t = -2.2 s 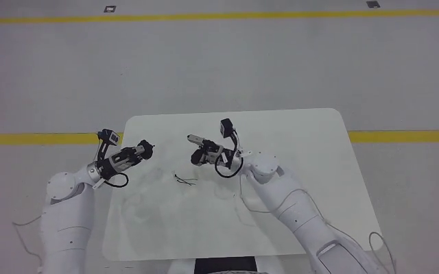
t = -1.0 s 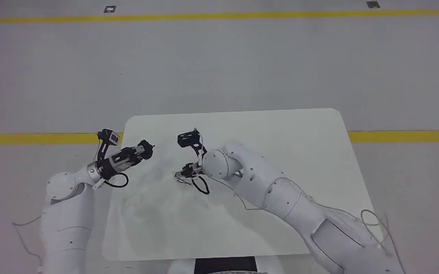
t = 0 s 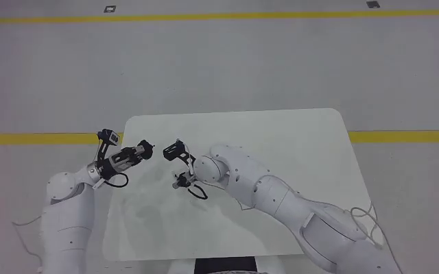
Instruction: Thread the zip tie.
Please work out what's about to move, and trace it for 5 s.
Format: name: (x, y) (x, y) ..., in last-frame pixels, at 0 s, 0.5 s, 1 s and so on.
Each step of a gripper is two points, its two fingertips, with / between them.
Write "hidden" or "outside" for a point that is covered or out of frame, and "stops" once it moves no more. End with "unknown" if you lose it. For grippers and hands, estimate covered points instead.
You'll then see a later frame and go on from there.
robot's right gripper: (171, 189)/(197, 169) (181, 183)/(196, 174) (183, 183)/(197, 173) (185, 179)/(193, 172) (184, 179)/(192, 173) (184, 179)/(191, 172) (183, 181)/(193, 171) (188, 177)/(190, 176) (188, 174)/(189, 174) (186, 172)/(186, 172) (185, 176)/(188, 174)

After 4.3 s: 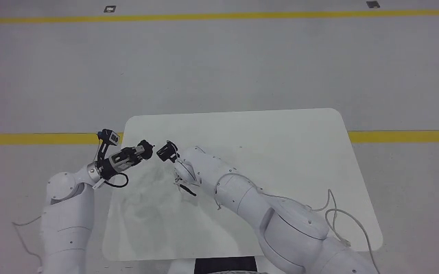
black zip tie: hidden hidden hidden hidden hidden hidden hidden hidden hidden (186, 165) (184, 149)
robot's right gripper: (187, 173)/(187, 172) (186, 174)/(187, 173) (187, 174)/(189, 172) (186, 177)/(192, 171) (188, 177)/(191, 175) (190, 176)/(190, 175) (188, 174)/(189, 173) (186, 171)/(186, 171) (188, 171)/(189, 170) (194, 161)/(194, 161) (192, 157)/(192, 157)

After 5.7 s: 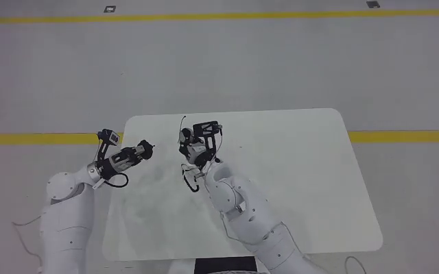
black zip tie: (181, 127) (174, 127) (166, 128) (162, 129) (160, 130) (159, 130) (157, 130) stops
robot's right gripper: (180, 132)/(180, 132) (165, 131)/(165, 131) (165, 129)/(165, 129) (160, 133)/(161, 133) (160, 133)/(160, 133) (159, 132)/(159, 132) (156, 133)/(156, 133) stops

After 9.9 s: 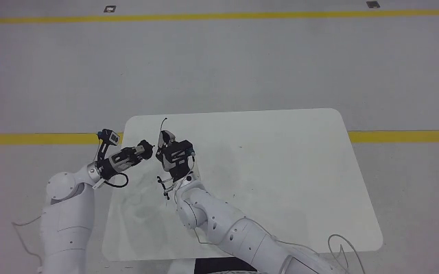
black zip tie: (161, 129) (161, 129) (161, 129) (154, 129) (150, 129) (150, 129) (149, 129) (148, 129) (149, 130) stops
black round part with eyelet: (145, 149) (140, 145) stops
robot's left gripper: (151, 146)/(151, 146) (146, 141)/(146, 141) stops
robot's right gripper: (161, 131)/(161, 131) (161, 131)/(161, 131) (161, 131)/(161, 131) (156, 132)/(157, 132) (148, 131)/(149, 131) (148, 131)/(148, 131) (148, 132)/(148, 132) (148, 132)/(149, 132) (149, 132)/(149, 132) (148, 135)/(149, 135) (147, 136)/(147, 136)

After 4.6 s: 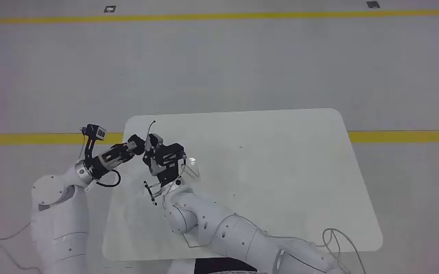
black zip tie: (149, 132) (148, 133) (147, 135) (147, 137) (146, 137) (141, 132) (138, 129) stops
robot's right gripper: (148, 135)/(148, 135) (147, 136)/(148, 136) (145, 137)/(146, 137) (136, 150)/(177, 134) (142, 160)/(183, 135) (152, 161)/(190, 134) (149, 157)/(183, 127) (142, 162)/(174, 129) (140, 147)/(154, 133) (136, 144)/(146, 135) (142, 138)/(143, 137)

